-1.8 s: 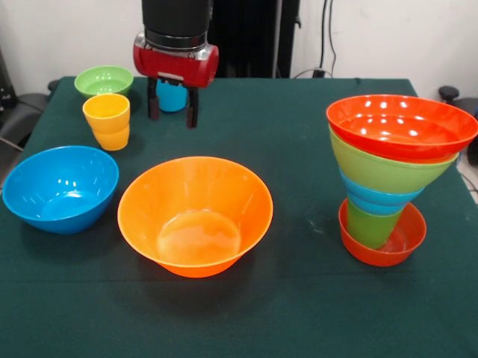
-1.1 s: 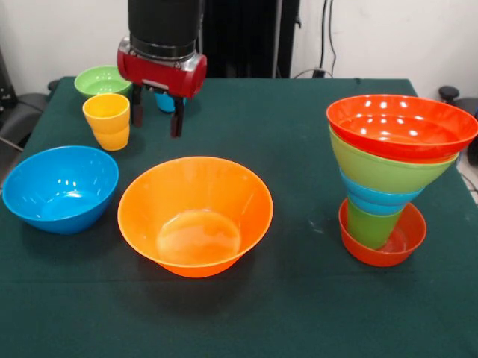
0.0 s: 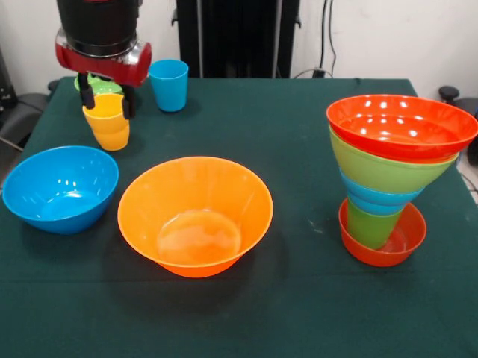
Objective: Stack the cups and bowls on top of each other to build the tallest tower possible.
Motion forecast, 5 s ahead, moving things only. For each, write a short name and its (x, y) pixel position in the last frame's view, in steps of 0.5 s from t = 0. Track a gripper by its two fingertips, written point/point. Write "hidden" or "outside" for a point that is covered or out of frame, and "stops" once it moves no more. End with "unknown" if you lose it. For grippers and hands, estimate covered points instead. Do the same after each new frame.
large blue bowl: (61, 189) (61, 189) (79, 184) (89, 180) (83, 178) (77, 179) (72, 178) (59, 171) (47, 166) (42, 174) (36, 184)
large orange bowl: (196, 216) (196, 216) (205, 220) (210, 223) stops
gripper: (127, 119)/(98, 111) (120, 161)/(90, 156) (147, 197)/(120, 195) (154, 207)/(128, 206) (152, 208)/(125, 207) (142, 210)/(114, 208) (112, 201)/(83, 198) (88, 202)/(60, 198) (96, 212)/(69, 208) (108, 207)/(83, 203) (106, 191)/(80, 187)

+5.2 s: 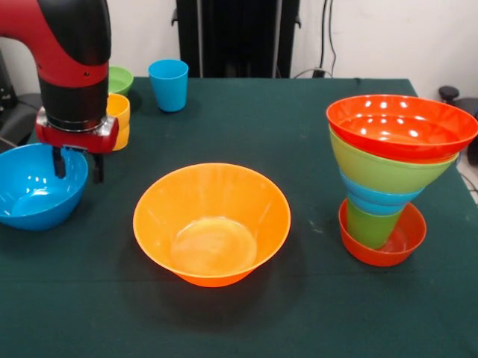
large blue bowl: (31, 186) (31, 186) (37, 183) (22, 177) (16, 178) (31, 168) (76, 137) (135, 91) (178, 50) (217, 16) (258, 2)
gripper: (101, 186)/(74, 182) (97, 184)/(71, 180) (108, 192)/(82, 188) (86, 190)/(81, 189) (74, 187)/(74, 187) (79, 177)/(79, 177) (123, 156)/(123, 156) (194, 111)/(194, 111) (232, 63)/(232, 63) (270, 32)/(270, 32) (322, 3)/(322, 3)

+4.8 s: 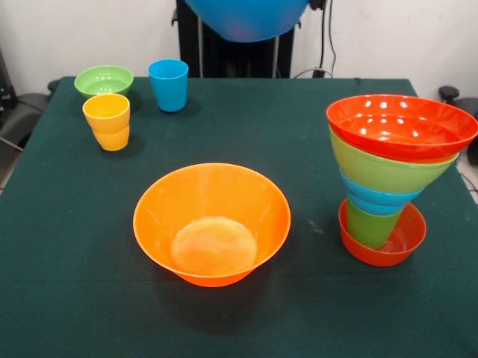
large blue bowl: (245, 2) (289, 9) (323, 49) (347, 74) (363, 73) (372, 65) (390, 56) (419, 53) (424, 59) (412, 66) (415, 67)
gripper: (305, 8)/(305, 8) (354, 13)/(354, 13) (392, 66)/(392, 66) (396, 107)/(396, 107) (416, 102)/(416, 102) (423, 95)/(423, 95) (435, 86)/(435, 86) (472, 75)/(472, 75) outside (460, 96)/(460, 96) (457, 96)/(457, 96)

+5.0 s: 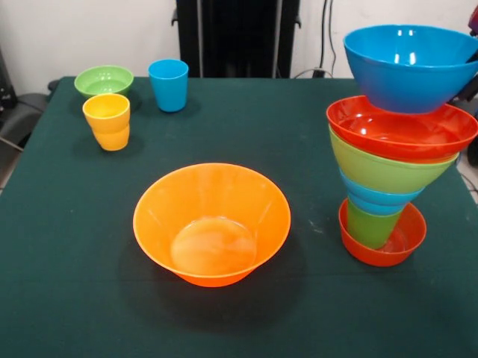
large blue bowl: (416, 67) (418, 81) (413, 89) (403, 104) (401, 113) stops
gripper: (459, 97)/(459, 97) (467, 109)/(467, 109) (458, 119)/(458, 119) (449, 121)/(449, 121) (459, 138)/(429, 116) (458, 137)/(429, 115) (469, 132)/(438, 111) outside/(468, 84) outside outside outside

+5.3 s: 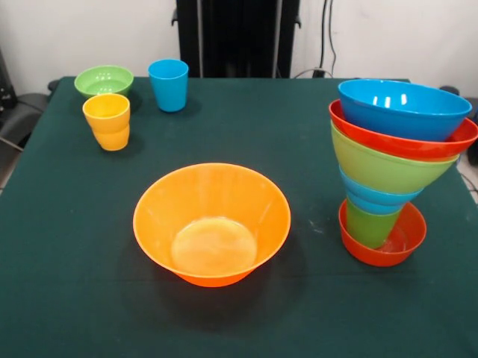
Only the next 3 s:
gripper: outside outside outside (108, 18)/(84, 2) (111, 72)/(87, 57) (133, 95)/(109, 81) (140, 99)/(115, 85)

